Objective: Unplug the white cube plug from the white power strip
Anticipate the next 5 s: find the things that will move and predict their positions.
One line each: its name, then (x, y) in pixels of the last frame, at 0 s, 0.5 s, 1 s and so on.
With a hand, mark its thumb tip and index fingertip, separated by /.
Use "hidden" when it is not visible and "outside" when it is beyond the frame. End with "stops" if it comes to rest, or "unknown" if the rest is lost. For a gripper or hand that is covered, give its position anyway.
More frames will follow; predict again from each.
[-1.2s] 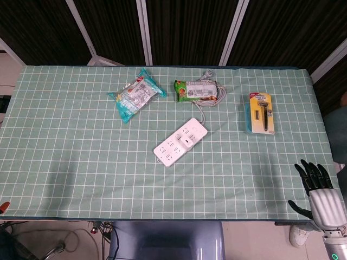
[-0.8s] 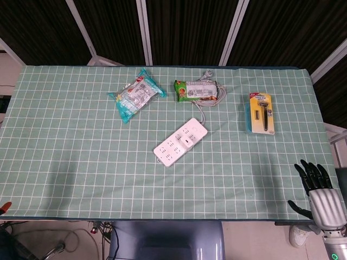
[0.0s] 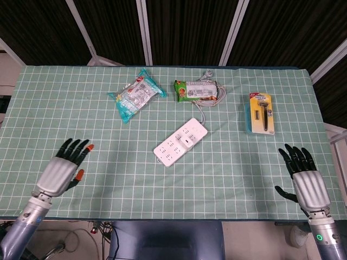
left robot hand: (82, 171)/(92, 146) (125, 169)/(139, 148) (146, 170)/(160, 152) (152, 174)/(167, 157) stops
right robot hand: (276, 187)/(280, 149) (264, 173)/(263, 135) (250, 163)/(246, 124) (234, 158)/(225, 120) (216, 154)/(201, 120) (205, 153)/(187, 126) (197, 153)/(181, 132) (195, 152)/(180, 132) (193, 151)/(181, 133) (192, 149)/(181, 134) (191, 147)/(179, 132)

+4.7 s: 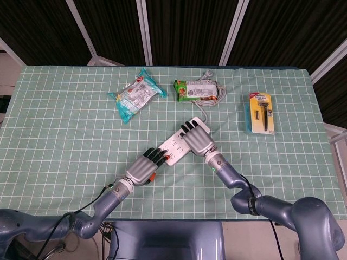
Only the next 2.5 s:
left robot hand: (155, 173)/(170, 157) (155, 174)/(169, 157) (155, 168)/(168, 150) (118, 161)/(126, 136) (81, 165)/(82, 134) (59, 177)/(55, 144)
right robot hand: (191, 148)/(181, 134) (190, 147)/(178, 131) (195, 140)/(184, 124) (224, 152)/(216, 134) (244, 164)/(238, 139) (248, 170)/(242, 137)

